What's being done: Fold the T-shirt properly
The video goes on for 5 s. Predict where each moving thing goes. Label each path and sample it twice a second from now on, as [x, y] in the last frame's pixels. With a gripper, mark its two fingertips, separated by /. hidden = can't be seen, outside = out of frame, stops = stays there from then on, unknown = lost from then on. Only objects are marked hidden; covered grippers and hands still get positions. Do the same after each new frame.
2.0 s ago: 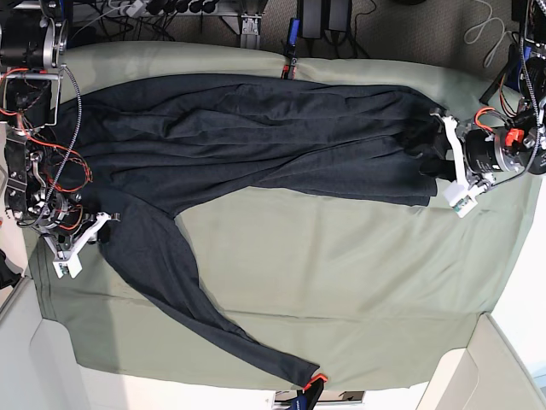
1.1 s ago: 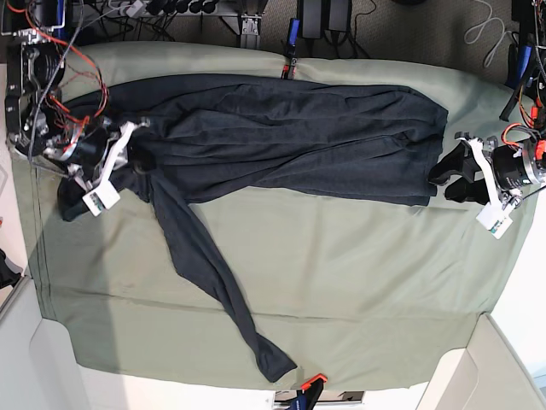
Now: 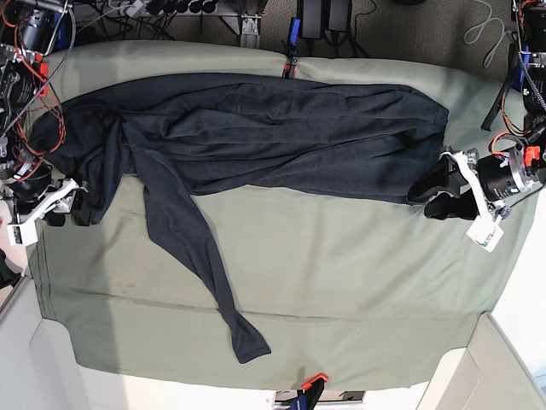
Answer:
robot's left gripper: [421, 210]/[403, 194] [425, 238]/[404, 219] [376, 241]/[355, 220] [309, 253]/[289, 239] [355, 245]/[336, 231] [357, 233]/[338, 220] [364, 240]/[345, 225] [393, 240]/[375, 225] [342, 224]/[326, 204] [273, 241]/[254, 220] [262, 253]/[240, 236]
robot's right gripper: [75, 228]/[53, 226] [77, 207]/[76, 207] [44, 183]/[43, 183] [51, 200]/[30, 191] [144, 253]/[114, 256] [197, 248]/[165, 253] [192, 257]/[191, 257] [249, 195]/[247, 196] [255, 164]/[224, 186] [102, 211]/[71, 210] [85, 183]/[56, 180]

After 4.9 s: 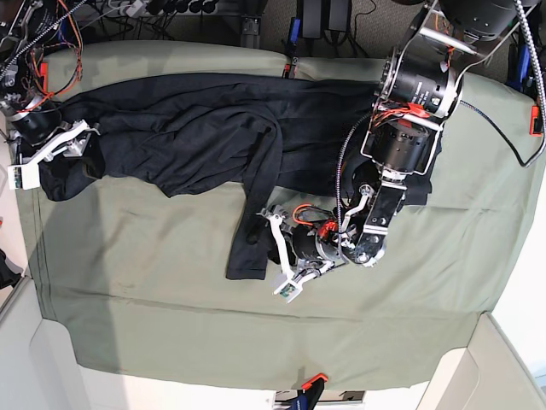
robot's left gripper: [263, 255]/[242, 238] [245, 235]/[244, 234] [272, 237]/[271, 235] [351, 168]/[350, 166] [389, 148]/[387, 146] [452, 184]/[426, 167] [428, 140]/[404, 133] [403, 158]/[379, 155] [392, 179]/[369, 176] [398, 175]/[395, 174] [376, 154]/[372, 151]
robot's right gripper: [85, 182]/[56, 180] [85, 183]/[56, 180] [74, 166]/[45, 166] [72, 170]/[43, 170] [72, 172]/[43, 171] [73, 168]/[44, 167] [74, 170]/[46, 168] [76, 166]/[48, 165] stops

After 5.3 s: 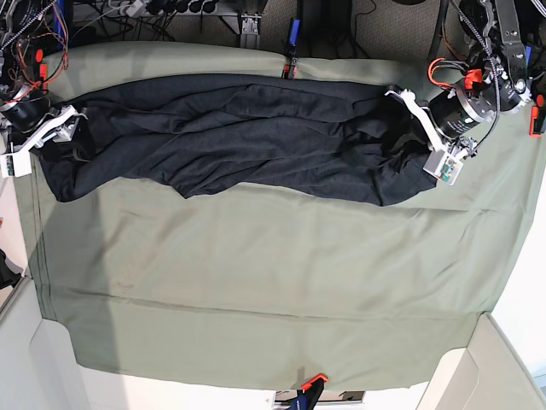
dark long-sleeved T-shirt: [236, 137] [238, 137] [238, 137] [236, 137] [233, 137] [225, 136] [206, 135] [185, 135] [176, 136] stops
robot's left gripper: [381, 156]/[377, 154] [415, 169]/[393, 162] [442, 166]/[412, 160] [416, 163]/[388, 157] [377, 161]/[355, 151] [366, 149]/[361, 146] [277, 139]/[272, 133] [204, 149]/[200, 145] [178, 149]/[161, 132] [143, 162]/[123, 137] [136, 150]/[118, 124]
robot's right gripper: [77, 166]/[48, 165] [77, 166]/[48, 164] [76, 165]/[48, 164] [76, 165]/[48, 164] [76, 165]/[48, 164] [76, 166]/[48, 165] [76, 166]/[48, 164] [76, 165]/[48, 164] [43, 173]/[14, 168] [42, 188]/[19, 179] [65, 174]/[40, 168]

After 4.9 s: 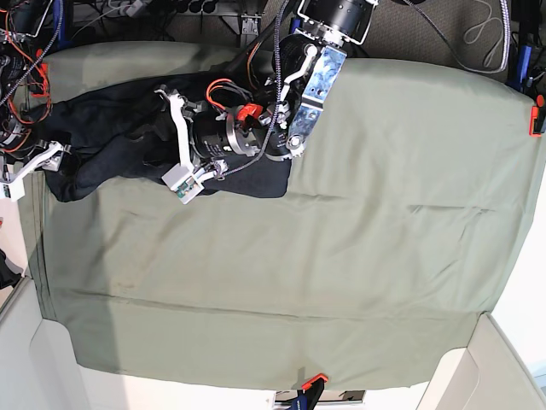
dark long-sleeved T-shirt: [173, 136] [173, 136] [173, 136] [174, 136] [177, 135] [147, 138] [126, 140] [140, 140] [154, 134] stops
robot's left gripper: [135, 154]/[117, 128] [127, 145]/[110, 118] [128, 143]/[112, 116] [137, 156]/[119, 130] [139, 157]/[121, 131] [142, 159]/[124, 131] [245, 188]/[225, 163] [264, 155]/[245, 133] [263, 143]/[244, 121] [263, 141]/[244, 119] [266, 134]/[247, 113]
robot's right gripper: [65, 176]/[40, 169] [61, 178]/[33, 175] [66, 169]/[40, 164] [77, 169]/[52, 165] [86, 166]/[73, 166] [78, 170]/[76, 170] [16, 200]/[14, 200] [100, 190]/[97, 191] [186, 151]/[157, 162] [165, 185]/[133, 196] [99, 188]/[66, 196]

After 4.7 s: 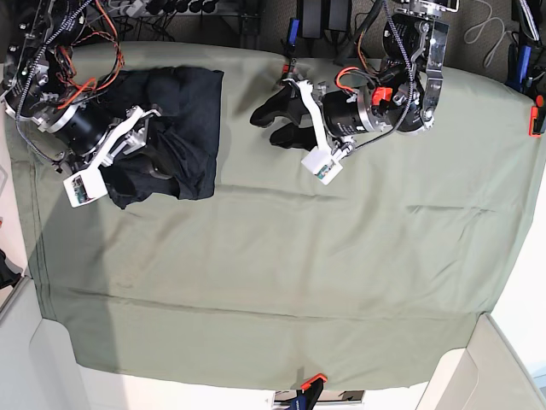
dark long-sleeved T-shirt: [156, 134] [157, 134] [158, 135] [159, 136] [159, 136] [159, 135] [176, 147] [197, 162] [214, 174] [221, 175] [247, 171]
robot's left gripper: [266, 138]/[247, 117] [265, 132]/[247, 110] [265, 132]/[247, 111] [301, 151]/[281, 132] [271, 128]/[260, 111] [164, 63]/[164, 61] [174, 73]/[173, 71] [229, 147]/[228, 145] [273, 223]/[272, 222] [288, 182]/[287, 180] [319, 140]/[318, 138]
robot's right gripper: [154, 185]/[121, 197] [107, 162]/[77, 169] [205, 121]/[177, 136] [247, 115]/[219, 137] [125, 197]/[98, 204] [87, 233]/[87, 233] [105, 225]/[105, 225] [109, 221]/[109, 221] [116, 214]/[116, 214] [134, 194]/[134, 194] [205, 186]/[205, 186]

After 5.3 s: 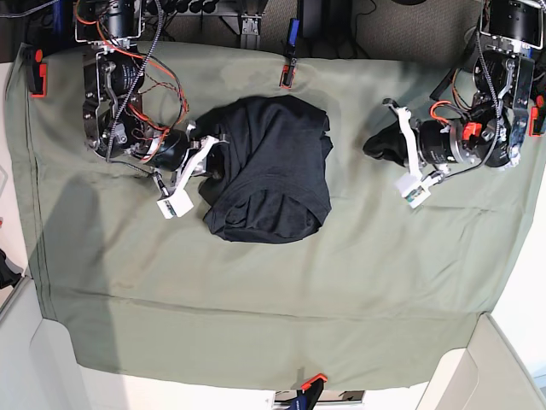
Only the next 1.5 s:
robot's left gripper: [357, 146]/[356, 145] [393, 90]/[392, 89] outside outside
robot's right gripper: [223, 182]/[223, 182] [142, 169]/[142, 169] [143, 45]/[143, 45] outside

